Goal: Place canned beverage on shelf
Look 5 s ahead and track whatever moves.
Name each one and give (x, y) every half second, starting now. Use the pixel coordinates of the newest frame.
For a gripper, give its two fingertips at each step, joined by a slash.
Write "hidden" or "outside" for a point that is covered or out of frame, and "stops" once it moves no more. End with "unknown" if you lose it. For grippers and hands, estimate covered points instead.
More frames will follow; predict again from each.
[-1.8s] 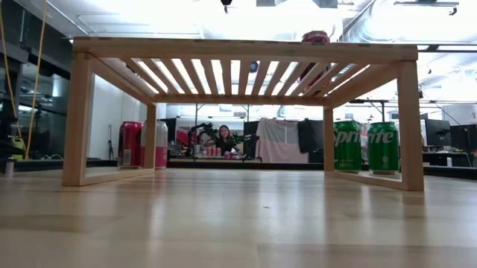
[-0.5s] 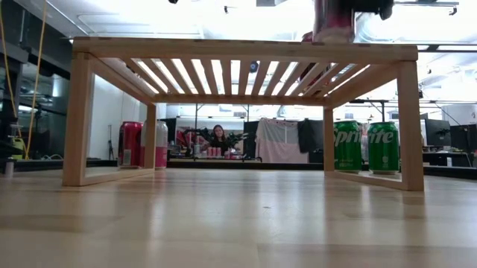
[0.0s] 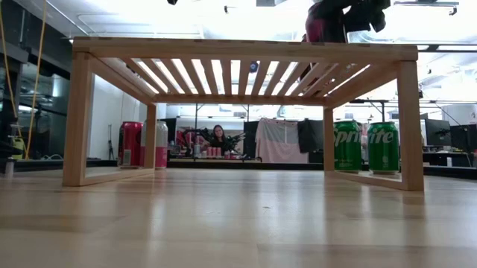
robot's right gripper: (311, 18)/(321, 34) (312, 24)/(324, 37) (312, 24)/(327, 38) outside/(331, 20) outside outside outside (355, 35)/(355, 35) (341, 43)/(341, 43) (338, 47)/(338, 47) outside

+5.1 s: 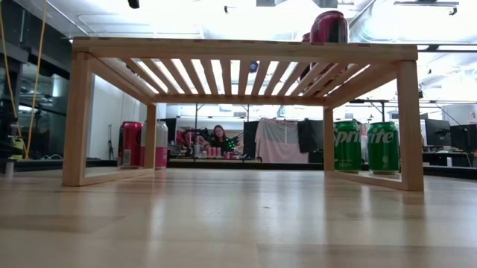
robot's left gripper: outside outside (171, 10)/(177, 0) (133, 83)/(151, 85) (127, 105)/(148, 105) (128, 105)/(150, 103) (126, 99)/(148, 96) (119, 111)/(141, 110) (127, 122)/(149, 120) (129, 124)/(150, 122) (130, 123)/(144, 122)

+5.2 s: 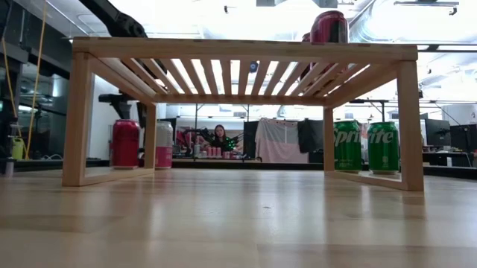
red Coca-Cola can: (125, 144) (121, 144) (120, 144) (120, 144) (120, 144) (120, 144) (121, 143) (125, 122) (134, 69) hidden hidden
robot's left gripper: (128, 123)/(140, 123) (133, 111)/(139, 110) (121, 109)/(139, 107) (114, 112)/(138, 110) (109, 127)/(134, 125) (107, 132)/(132, 131) (112, 132)/(133, 131) (117, 113)/(137, 111) (131, 47)/(147, 34) outside outside

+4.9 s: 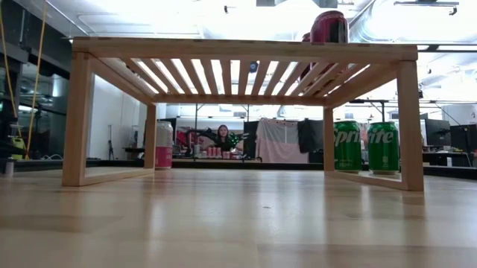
red Coca-Cola can: hidden hidden hidden hidden hidden hidden hidden hidden (229, 2) (221, 5) (223, 10)

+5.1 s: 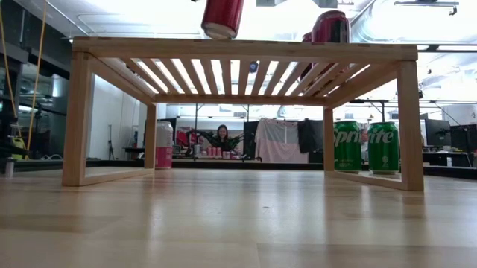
red Coca-Cola can: (223, 11) (233, 26) (237, 29) (240, 28) (243, 28) (247, 22) (256, 13) hidden (380, 15) (380, 12) (363, 11)
robot's left gripper: outside (238, 6)/(249, 1) outside outside/(259, 0) outside outside outside outside outside outside outside
robot's right gripper: outside outside/(247, 6) outside/(255, 16) (232, 4)/(253, 23) (233, 6)/(252, 23) (235, 4)/(254, 22) outside/(272, 1) outside outside outside/(373, 8) outside

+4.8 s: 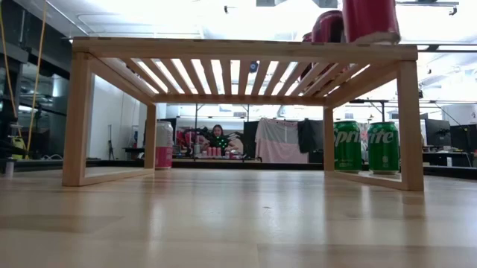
red Coca-Cola can: (370, 13) (352, 8) (358, 9) (363, 16) (357, 23) (350, 25) stops
robot's right gripper: outside/(375, 6) outside outside outside/(370, 6) (330, 8)/(360, 21) (324, 11)/(356, 24) (326, 9)/(359, 23) (325, 10)/(357, 23) (324, 10)/(356, 24) (320, 10)/(357, 25) (319, 7)/(360, 24)

